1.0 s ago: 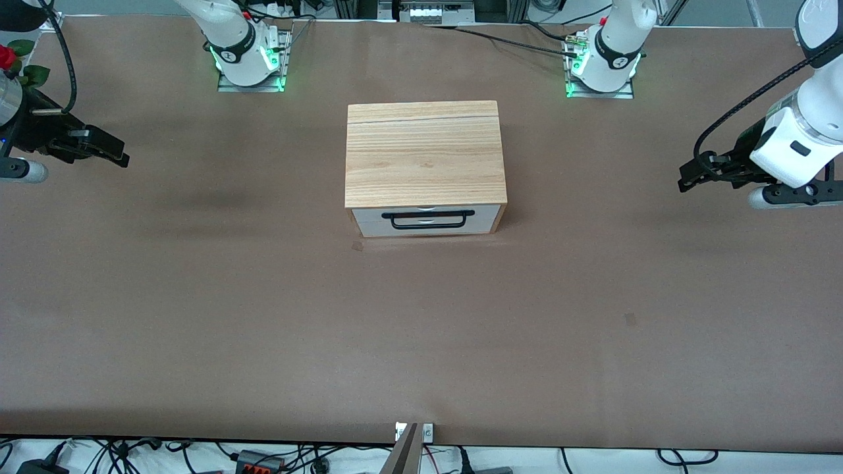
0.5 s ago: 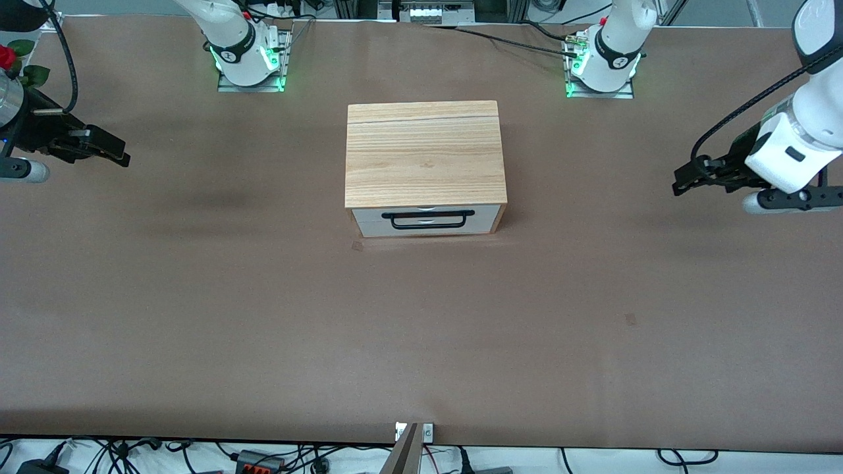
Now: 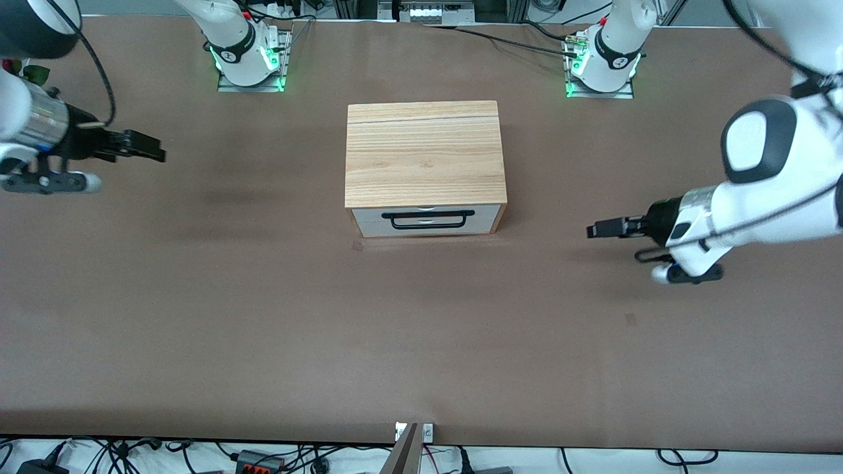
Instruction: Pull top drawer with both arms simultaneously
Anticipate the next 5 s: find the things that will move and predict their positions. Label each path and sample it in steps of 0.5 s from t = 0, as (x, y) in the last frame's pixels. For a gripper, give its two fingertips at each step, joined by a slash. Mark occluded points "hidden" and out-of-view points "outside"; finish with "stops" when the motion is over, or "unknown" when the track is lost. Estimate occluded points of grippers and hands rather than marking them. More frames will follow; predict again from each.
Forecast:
white-front top drawer with black handle: (425, 169) (425, 169) (425, 169) (425, 169) (425, 169) (425, 169) (425, 169) (425, 169) (425, 172) (425, 189) (425, 202)
robot's left gripper: (588, 233)/(622, 232) (534, 249)/(556, 253) (490, 244)/(501, 258) (470, 230)/(478, 243) (467, 222)/(472, 231) (459, 214)/(461, 222) (459, 215)/(460, 220) (459, 218)/(459, 220) (459, 222)/(459, 224) (460, 241)/(460, 243) (461, 254)/(461, 257)
robot's right gripper: (121, 157)/(164, 157) (224, 185)/(250, 184) (322, 215)/(335, 210) (368, 227)/(370, 220) (390, 230)/(390, 222) (399, 229)/(399, 223) (400, 228)/(400, 225) (400, 228)/(400, 225) (399, 231)/(400, 228) (399, 249)/(399, 247) (398, 263)/(399, 261)

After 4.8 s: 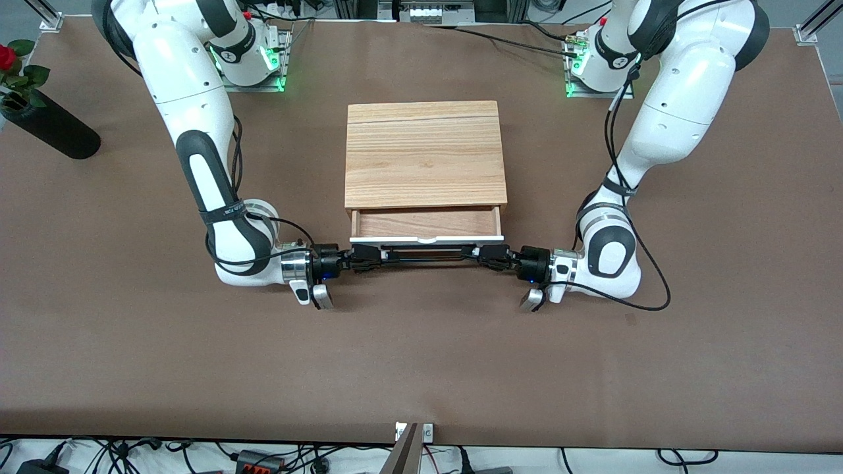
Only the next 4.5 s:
robot's left gripper: (461, 252)/(461, 254) (473, 274)/(473, 280) (481, 280)/(482, 288) (499, 283)/(501, 295) (547, 277)/(565, 291) (609, 253)/(641, 273) (711, 238)/(755, 252) (713, 212)/(764, 212) (700, 192)/(750, 193) (685, 178)/(734, 180)
robot's right gripper: (398, 261)/(399, 258) (398, 262)/(398, 260) (390, 267)/(390, 257) (369, 269)/(372, 256) (316, 271)/(332, 253) (219, 263)/(254, 246) (123, 216)/(172, 201) (76, 177)/(126, 172) (61, 165)/(112, 163) (64, 162)/(114, 166)

